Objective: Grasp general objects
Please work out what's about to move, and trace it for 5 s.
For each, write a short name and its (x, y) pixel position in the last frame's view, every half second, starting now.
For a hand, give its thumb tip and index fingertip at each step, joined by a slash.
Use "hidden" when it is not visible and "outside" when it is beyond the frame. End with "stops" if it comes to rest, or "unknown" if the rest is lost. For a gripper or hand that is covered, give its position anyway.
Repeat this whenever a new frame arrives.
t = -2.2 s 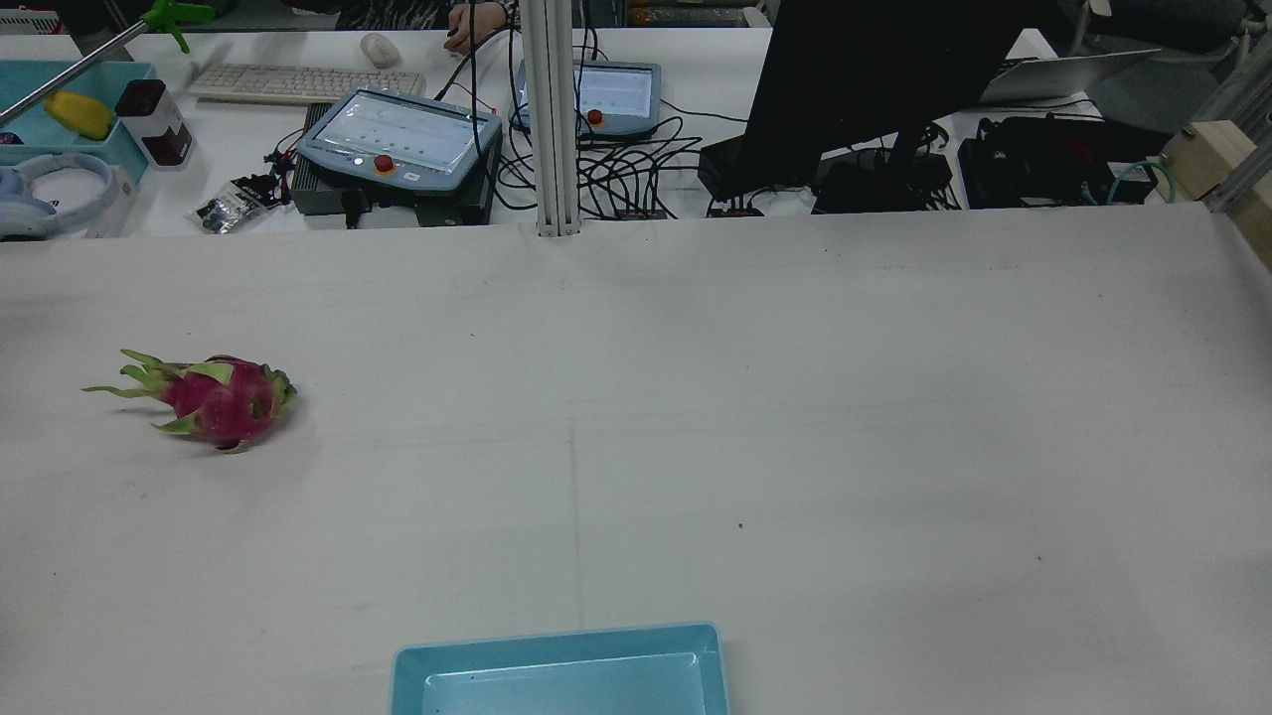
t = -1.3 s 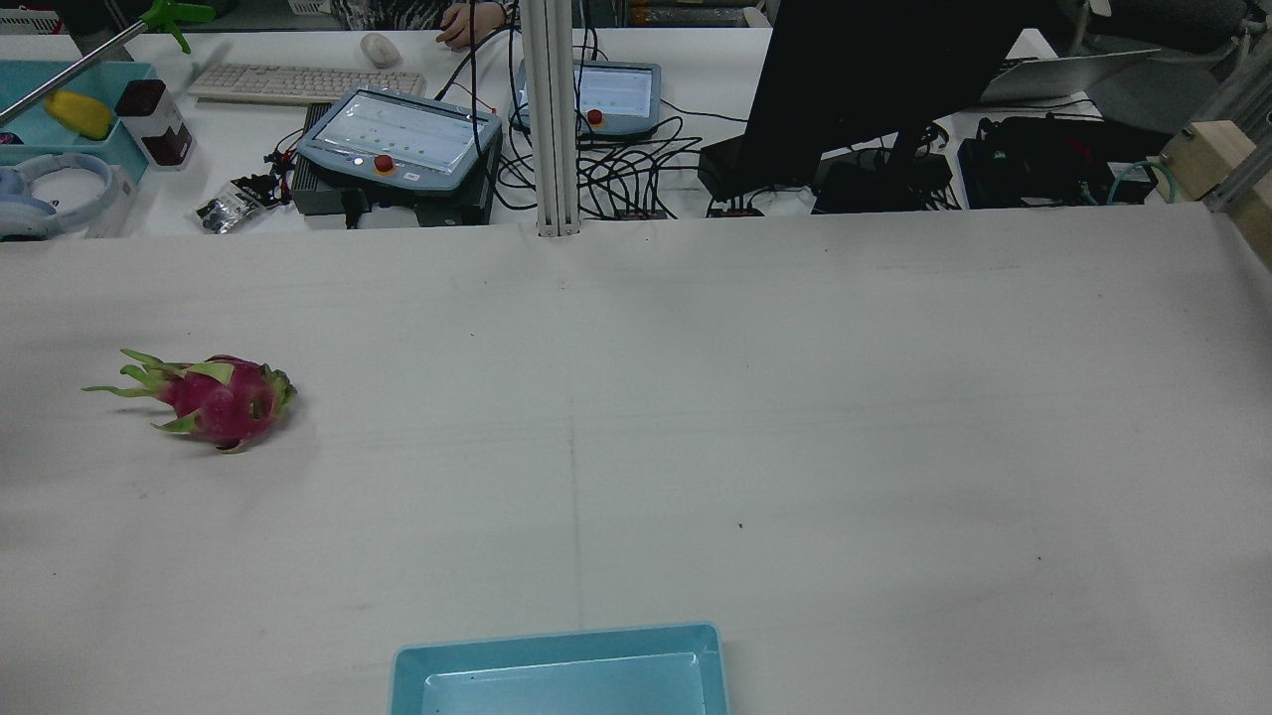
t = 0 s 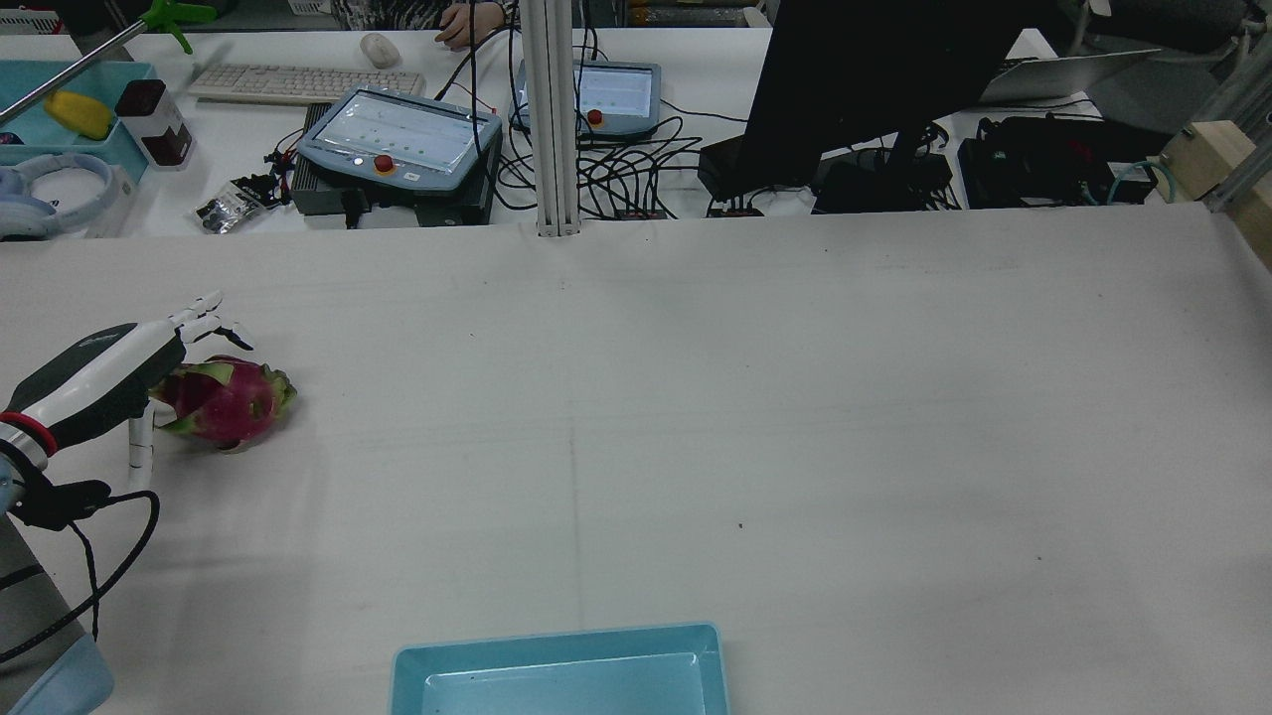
white five-fingered robot hand: (139, 487)/(250, 350) (137, 476)/(238, 329) (163, 505)/(249, 355) (193, 526)/(270, 377) (200, 499)/(273, 351) (220, 463)/(289, 331) (223, 450)/(290, 331) (207, 467)/(276, 350) (202, 472)/(267, 363) (201, 469)/(255, 382) (201, 469)/(250, 391)

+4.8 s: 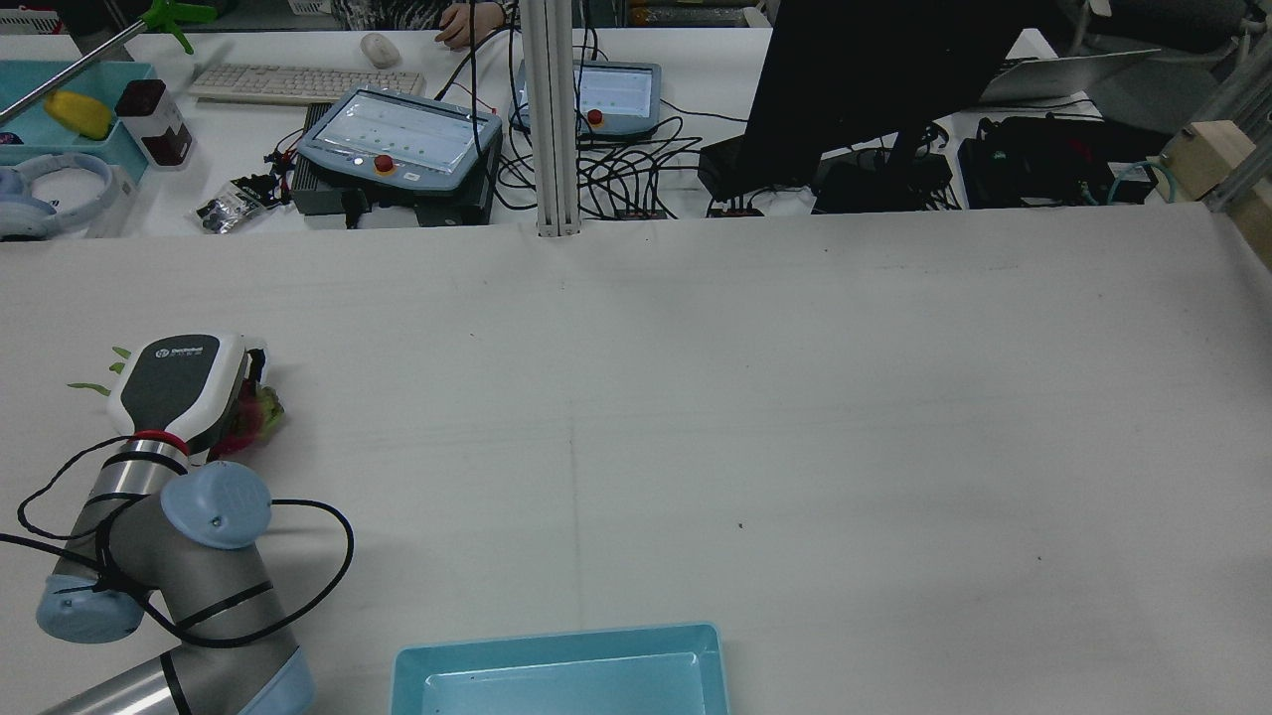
pink dragon fruit: (203, 407) (203, 407) (214, 399) (258, 336) (335, 276) (411, 394) (477, 534) (529, 693) (526, 704) (523, 713) (512, 713)
white five-fingered robot hand: (201, 469)/(250, 391) (201, 469)/(250, 391) (210, 455)/(261, 381) (229, 391)/(299, 312) (258, 334)/(369, 242) (300, 445)/(451, 355) (356, 576)/(521, 502) (394, 713)/(577, 693) (400, 713)/(597, 704) (407, 713)/(618, 713) (334, 557)/(516, 527)

